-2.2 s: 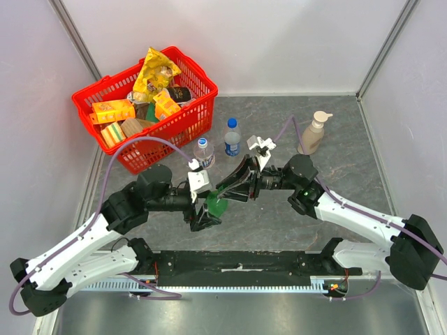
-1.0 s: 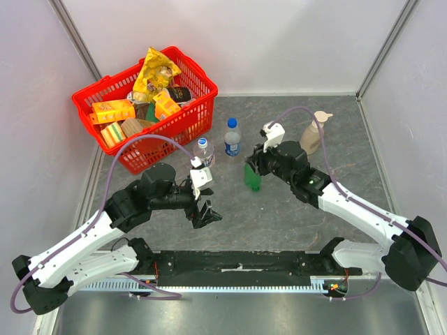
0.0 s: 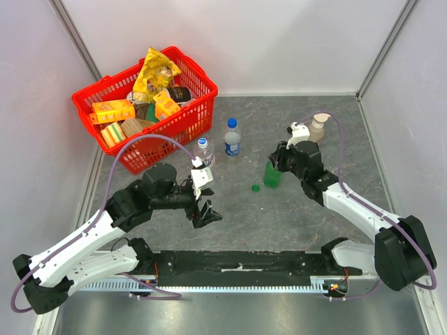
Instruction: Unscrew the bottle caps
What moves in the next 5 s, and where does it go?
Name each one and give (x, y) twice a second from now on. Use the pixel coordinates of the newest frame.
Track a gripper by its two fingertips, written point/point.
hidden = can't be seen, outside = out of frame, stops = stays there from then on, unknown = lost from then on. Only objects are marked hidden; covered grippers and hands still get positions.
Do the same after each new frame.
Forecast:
clear bottle with white and blue cap: (205, 156) (205, 156) (205, 156) (205, 156) hidden hidden hidden (210, 154) (217, 165) (223, 186) (226, 194)
robot's left gripper: (214, 194)/(222, 216) (215, 195)/(222, 216) (214, 194)/(222, 216) (208, 184)/(223, 200) (196, 167)/(216, 175) (195, 158)/(216, 163) (201, 152)/(218, 156) (201, 151)/(216, 156) (206, 155)/(220, 163) (219, 179)/(225, 192) (221, 186)/(226, 199)
robot's right gripper: (272, 156)/(278, 155) (270, 161)/(284, 159) (266, 162)/(287, 158) (269, 154)/(290, 150) (271, 153)/(293, 148) (272, 153)/(294, 149) (272, 154)/(294, 149) (269, 151)/(291, 145) (256, 150)/(272, 137) (241, 162)/(245, 142) (222, 175)/(223, 161)

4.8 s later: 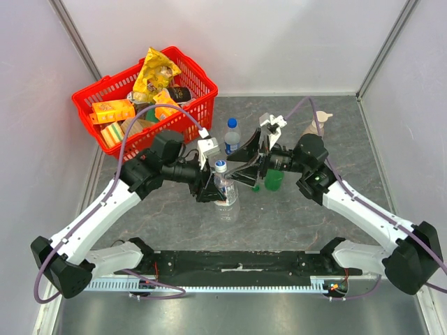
clear bottle with white and blue cap: (226, 193) (226, 194) (229, 187) (237, 176) (240, 172) (242, 171) (236, 172) (222, 175) (213, 181) stops
robot's left gripper: (221, 185)/(226, 198) (221, 186)/(226, 199) (214, 177)/(224, 194) (214, 168)/(227, 184) (230, 172)/(243, 187) (238, 176)/(245, 187) (232, 178)/(240, 189) (212, 180)/(221, 192) (202, 188)/(212, 200) stops
robot's right gripper: (225, 174)/(227, 158) (219, 172)/(219, 167) (222, 166)/(223, 162) (237, 148)/(242, 146) (243, 144)/(248, 143) (245, 143)/(250, 142) (243, 144)/(255, 142) (236, 146)/(252, 138) (229, 156)/(239, 150) (227, 161)/(234, 158) (225, 160)/(229, 159)

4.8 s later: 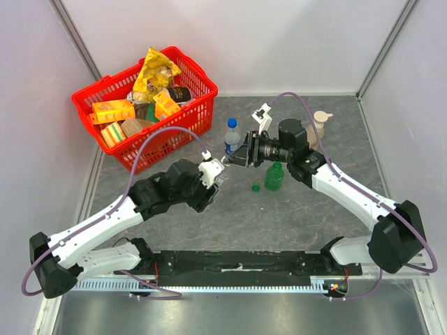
clear bottle with white and blue cap: (212, 181) (213, 183) (214, 184) (219, 190) (226, 203) (230, 210) (231, 210) (228, 201) (223, 192) (218, 188) (216, 186)
robot's left gripper: (202, 189)/(212, 200) (202, 190)/(212, 201) (202, 191)/(212, 202) (211, 197)/(218, 210) (223, 208)/(225, 223) (233, 220)/(229, 236) (234, 219)/(230, 235) (228, 208)/(229, 223) (216, 195)/(221, 209) (207, 193)/(215, 205) (206, 192)/(215, 204)
robot's right gripper: (225, 160)/(231, 159) (225, 161)/(228, 160) (226, 163)/(229, 162) (230, 168)/(232, 165) (240, 180)/(239, 174) (248, 194)/(245, 184) (248, 192)/(245, 183) (244, 188)/(241, 168) (237, 167)/(243, 147) (229, 157)/(240, 149) (227, 161)/(236, 157)

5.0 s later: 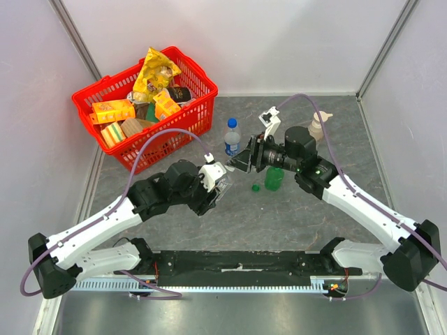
clear bottle with white and blue cap: (216, 186) (216, 186) (216, 188) (220, 199) (224, 209) (227, 214) (227, 209) (226, 204) (220, 194) (211, 183) (210, 181)
robot's left gripper: (206, 192)/(215, 204) (205, 193)/(214, 204) (204, 194)/(213, 206) (213, 205)/(218, 218) (222, 217)/(222, 232) (227, 227)/(221, 242) (227, 223)/(223, 238) (221, 212)/(223, 227) (205, 196)/(213, 208) (198, 189)/(208, 200) (198, 189)/(208, 200)
robot's right gripper: (227, 161)/(235, 158) (227, 165)/(230, 164) (226, 167)/(229, 165) (228, 176)/(229, 172) (238, 190)/(236, 183) (245, 199)/(242, 190) (247, 204)/(240, 183) (244, 198)/(238, 169) (230, 165)/(241, 152) (226, 161)/(240, 156) (220, 160)/(227, 157)

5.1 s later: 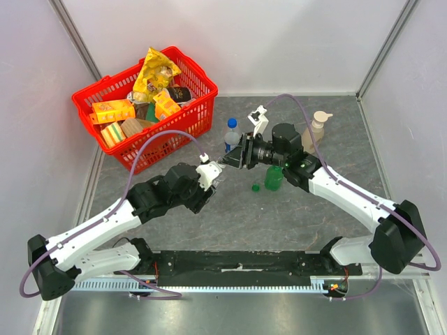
clear bottle with white and blue cap: (210, 181) (209, 182) (209, 186) (216, 195) (222, 211) (225, 216) (224, 207) (222, 197) (218, 190) (214, 184) (214, 184)
robot's left gripper: (198, 189)/(208, 200) (197, 189)/(207, 200) (200, 193)/(209, 204) (209, 202)/(214, 215) (220, 219)/(219, 235) (224, 225)/(220, 241) (225, 217)/(222, 233) (216, 200)/(221, 215) (206, 190)/(214, 203) stops
robot's right gripper: (219, 160)/(225, 159) (221, 161)/(221, 160) (220, 163)/(221, 162) (225, 172)/(224, 169) (234, 189)/(232, 183) (239, 195)/(237, 188) (241, 199)/(232, 170) (235, 179)/(236, 153) (230, 158)/(242, 145) (223, 160)/(234, 153) (221, 163)/(228, 158)

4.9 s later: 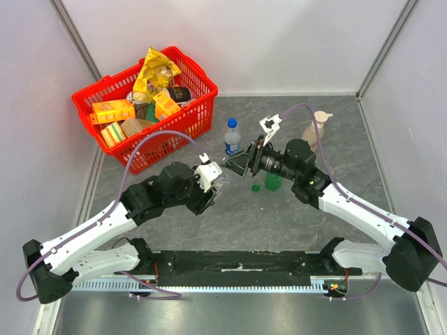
clear bottle with white and blue cap: (214, 184) (214, 184) (218, 191) (222, 201) (224, 209) (225, 210) (223, 205) (213, 187) (211, 183) stops
robot's left gripper: (205, 190)/(213, 202) (205, 190)/(213, 202) (208, 195)/(215, 207) (220, 210)/(222, 224) (223, 217)/(220, 233) (224, 217)/(221, 233) (220, 213)/(221, 228) (203, 192)/(211, 204) (200, 189)/(209, 200) (200, 188)/(209, 200) (202, 191)/(211, 203)
robot's right gripper: (221, 163)/(229, 158) (223, 163)/(225, 162) (223, 167)/(225, 164) (228, 180)/(227, 173) (235, 189)/(232, 181) (237, 191)/(232, 176) (238, 184)/(235, 155) (225, 161)/(235, 146) (217, 162)/(226, 156) (219, 161)/(221, 159) (220, 163)/(222, 161)

